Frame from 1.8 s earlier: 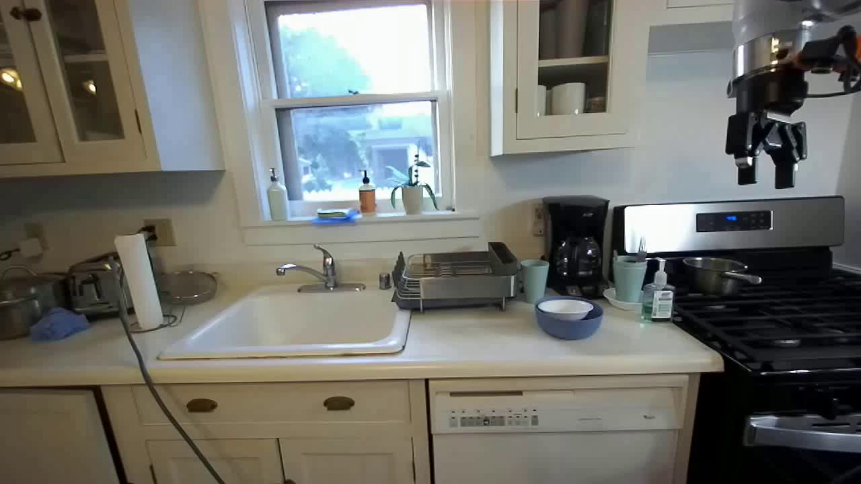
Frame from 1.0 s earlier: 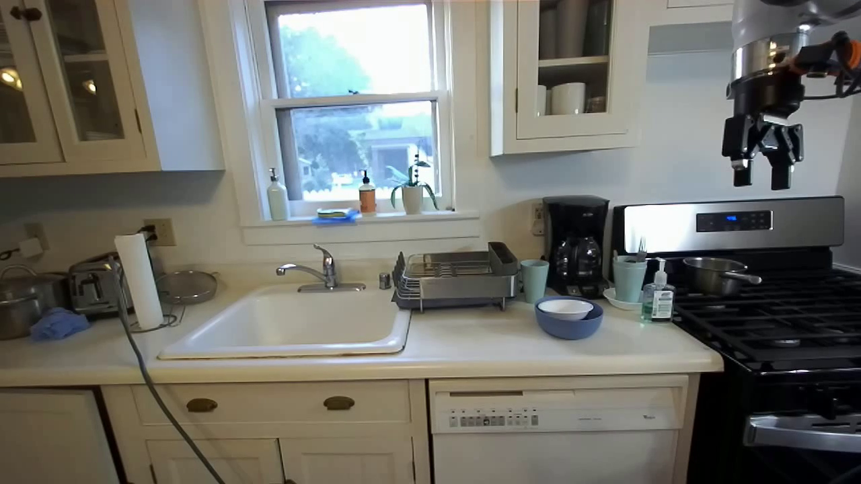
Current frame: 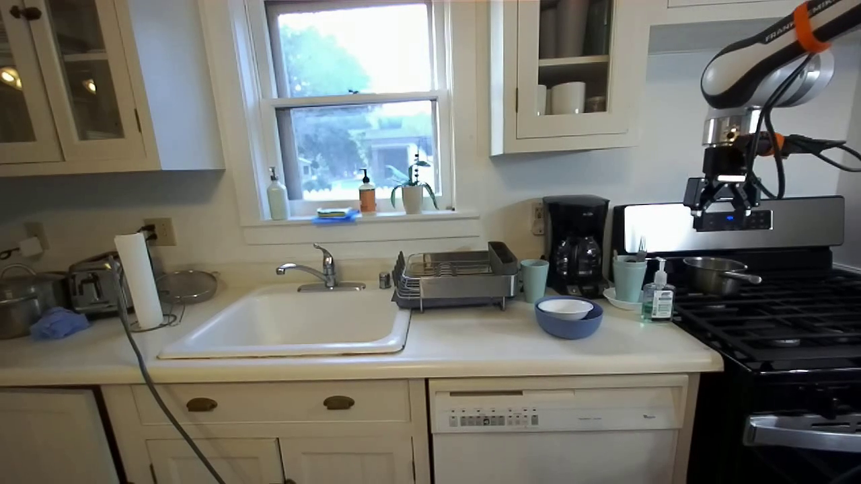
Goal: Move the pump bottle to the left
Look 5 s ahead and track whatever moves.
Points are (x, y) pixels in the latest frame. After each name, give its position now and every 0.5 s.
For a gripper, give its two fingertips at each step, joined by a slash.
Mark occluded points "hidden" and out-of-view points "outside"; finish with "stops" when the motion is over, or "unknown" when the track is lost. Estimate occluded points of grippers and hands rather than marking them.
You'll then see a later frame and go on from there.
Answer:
clear pump bottle with green liquid: (658, 296) (658, 296) (658, 296) (658, 296) (658, 296) (658, 296) (658, 296) (659, 296) (657, 294) (649, 286) (642, 279)
gripper: (737, 229)/(700, 230) (721, 235)/(685, 237) (718, 235)/(682, 238) (701, 247)/(665, 248) (689, 260)/(653, 261) (679, 268)/(643, 267) (682, 275)/(647, 274) (672, 279)/(654, 278) (665, 277)/(654, 277) (654, 259)/(645, 260) (639, 250)/(632, 253)

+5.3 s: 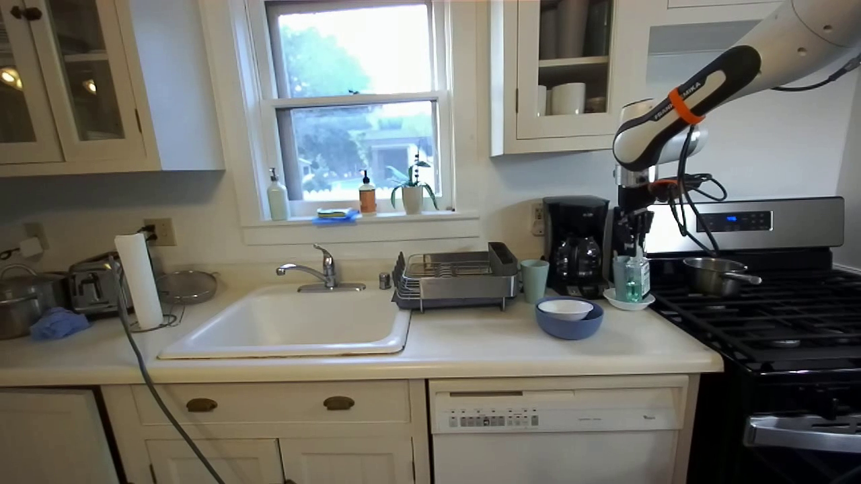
clear pump bottle with green liquid: (636, 274) (627, 282) (617, 290) (608, 298) (606, 301) stops
gripper: (638, 252)/(632, 255) (624, 255)/(620, 259) (606, 268)/(606, 272) (609, 275)/(611, 279) (606, 278)/(609, 282) (602, 282)/(606, 286) (602, 283)/(606, 287) (600, 282)/(607, 288) (595, 274)/(609, 285) (608, 267)/(618, 276) (616, 243)/(613, 249)

